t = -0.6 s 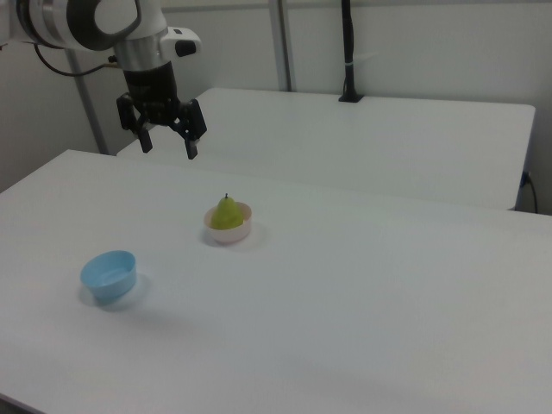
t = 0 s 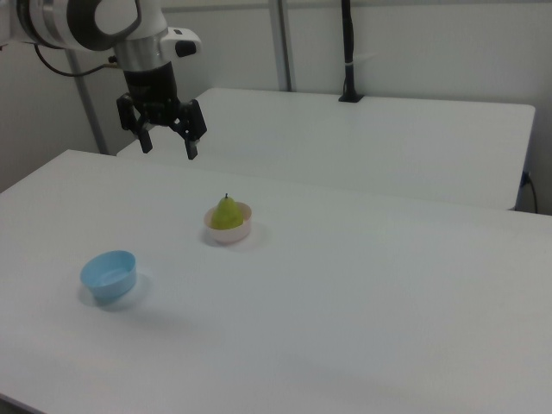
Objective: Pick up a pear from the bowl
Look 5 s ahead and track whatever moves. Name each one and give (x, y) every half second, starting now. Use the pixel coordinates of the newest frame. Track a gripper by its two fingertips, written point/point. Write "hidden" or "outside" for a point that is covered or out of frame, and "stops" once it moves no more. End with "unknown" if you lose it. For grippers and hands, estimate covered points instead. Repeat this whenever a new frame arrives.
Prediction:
green pear: (227, 216) (227, 216) (227, 216) (227, 216) (227, 216) (227, 216) (227, 216) (228, 215) (229, 214) (229, 205) (228, 191)
gripper: (192, 157)/(151, 152) (210, 155)/(170, 151) (217, 162)/(180, 160) (222, 187)/(189, 185) (230, 198)/(199, 197) (239, 210)/(212, 210) (236, 213)/(215, 214) (237, 213)/(216, 214) (238, 212)/(217, 213) (239, 204)/(218, 205) (235, 185)/(213, 186)

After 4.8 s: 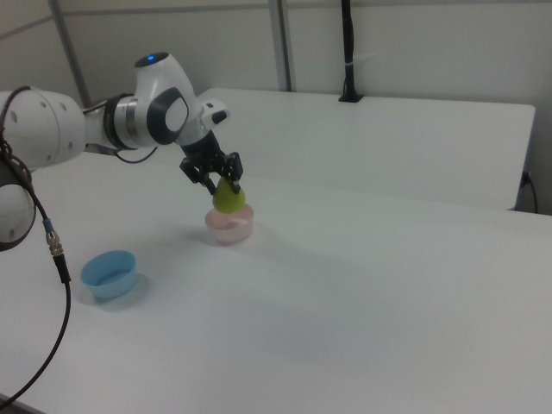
green pear: (229, 195) (226, 184) (224, 173) (241, 171) (296, 188) (334, 207) (346, 231) (359, 254) (363, 260) stops
gripper: (237, 191)/(216, 193) (232, 177)/(210, 178) (225, 169)/(202, 169) (247, 162)/(221, 163) (307, 172)/(279, 173) (359, 214)/(331, 214) (373, 244)/(345, 243) (375, 256)/(348, 255) (384, 244)/(344, 244) (358, 185)/(314, 187) (264, 139)/(222, 135)

